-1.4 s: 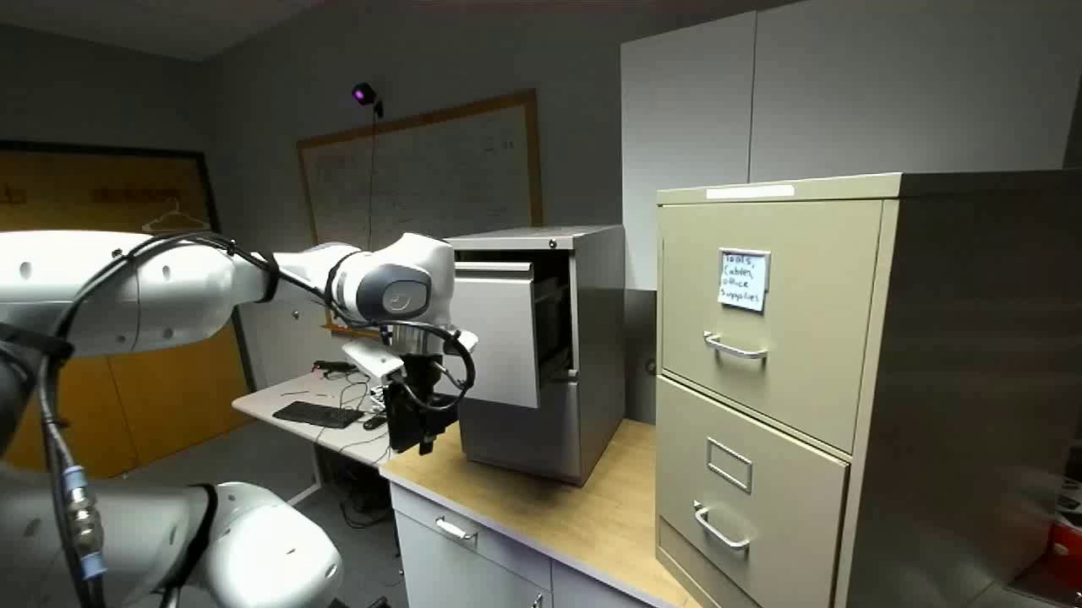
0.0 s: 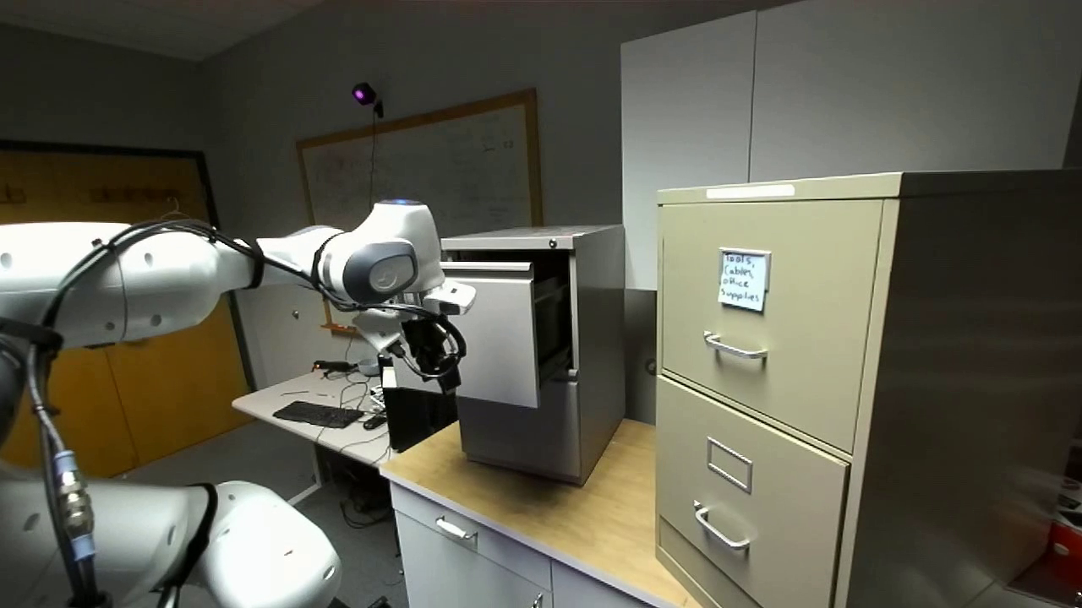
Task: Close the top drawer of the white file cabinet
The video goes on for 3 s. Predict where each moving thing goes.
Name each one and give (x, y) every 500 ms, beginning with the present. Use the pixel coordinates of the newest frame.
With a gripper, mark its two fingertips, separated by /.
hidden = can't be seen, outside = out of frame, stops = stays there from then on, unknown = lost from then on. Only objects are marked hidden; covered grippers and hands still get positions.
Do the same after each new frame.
white file cabinet top drawer: (475, 329) (475, 329) (476, 329) (480, 328) (486, 325) (494, 318) (502, 314)
gripper: (451, 400)/(430, 380) (468, 333)/(457, 321) (474, 277)/(473, 276) (478, 273)/(478, 273) (486, 272)/(486, 271) (497, 268)/(497, 268) (510, 264)/(510, 264)

